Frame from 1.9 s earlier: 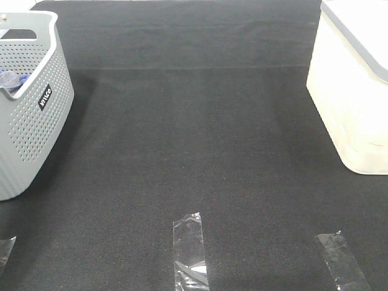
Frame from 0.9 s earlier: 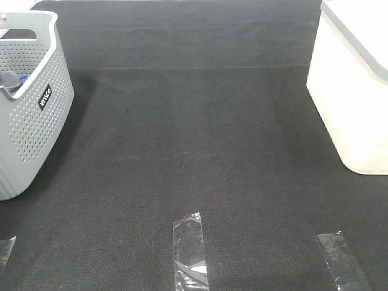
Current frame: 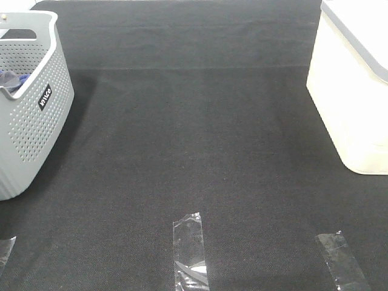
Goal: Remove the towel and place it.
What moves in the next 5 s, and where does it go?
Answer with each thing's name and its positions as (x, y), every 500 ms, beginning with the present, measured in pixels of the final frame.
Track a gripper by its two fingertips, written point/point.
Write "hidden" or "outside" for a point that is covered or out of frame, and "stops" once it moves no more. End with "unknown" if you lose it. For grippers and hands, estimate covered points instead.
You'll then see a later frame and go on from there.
grey-purple towel: (8, 81) (6, 72) (7, 61) (22, 62) (63, 68) (105, 74) (129, 72) (148, 67) (152, 65) stops
right gripper: outside outside outside outside outside (326, 100)/(339, 104) (295, 123)/(310, 121) (256, 152)/(274, 141) (243, 152)/(261, 142) (235, 145)/(254, 137) (230, 139)/(247, 133)

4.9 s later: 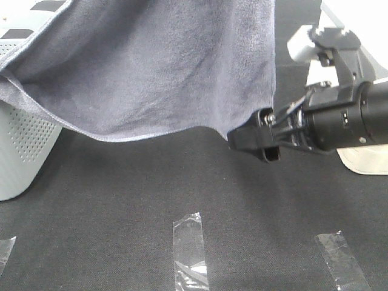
grey-purple towel: (153, 65) (153, 66) (155, 66) (155, 100) (189, 82) (193, 77) (182, 47) (191, 43) (194, 46) (190, 45) (166, 37)
right gripper: (229, 139)/(247, 133) (238, 135)/(242, 132) (250, 133)/(252, 131) (250, 145)/(253, 141) (338, 95)/(343, 97) outside outside outside outside outside outside

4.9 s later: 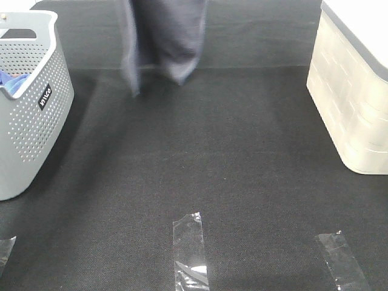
grey-purple towel: (164, 35) (183, 50) (193, 62) (194, 71) (194, 90) (192, 106) (186, 141) (178, 194) (177, 209) (180, 211) (180, 212)
left gripper: outside outside (115, 38)/(119, 36) (103, 49)/(108, 48) (98, 80)/(104, 78) (81, 117)/(88, 114) (72, 179)/(83, 176) outside outside outside outside
right gripper: outside outside (270, 8)/(274, 9) (277, 27)/(281, 28) (280, 64)/(285, 65) (295, 93)/(302, 95) (323, 157)/(331, 160) (352, 240)/(361, 244) (361, 277)/(371, 281) (344, 282)/(373, 290) (326, 287)/(354, 290)

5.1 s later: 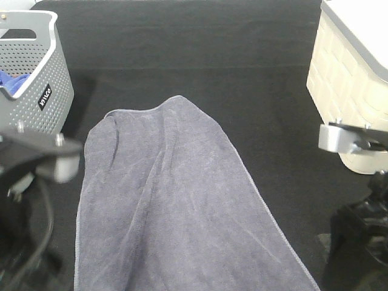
left gripper: outside outside (57, 124)/(93, 129) (83, 112)/(113, 118) (88, 110)/(115, 116) (80, 115)/(105, 121) (88, 124)/(100, 127) (100, 128)/(104, 128) (131, 110)/(135, 110) (96, 105)/(120, 113) (97, 125)/(110, 129)
right gripper: (323, 287)/(352, 290) (304, 215)/(339, 217) (292, 172)/(332, 173) (293, 172)/(333, 173) (294, 173)/(334, 173) stops

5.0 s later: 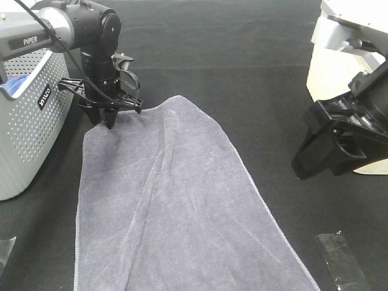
left gripper: (97, 125)/(110, 129) (105, 130)/(108, 130) (109, 130)/(113, 130) (112, 120)/(115, 120) stops
right gripper: (296, 174)/(336, 173) (290, 162)/(328, 161) (252, 103)/(284, 104) (196, 64)/(224, 62) (189, 84)/(212, 79) (191, 109)/(207, 102) (196, 112)/(210, 105) (198, 113)/(212, 107) (199, 113)/(211, 108) (201, 112)/(209, 109) (202, 110)/(206, 109)

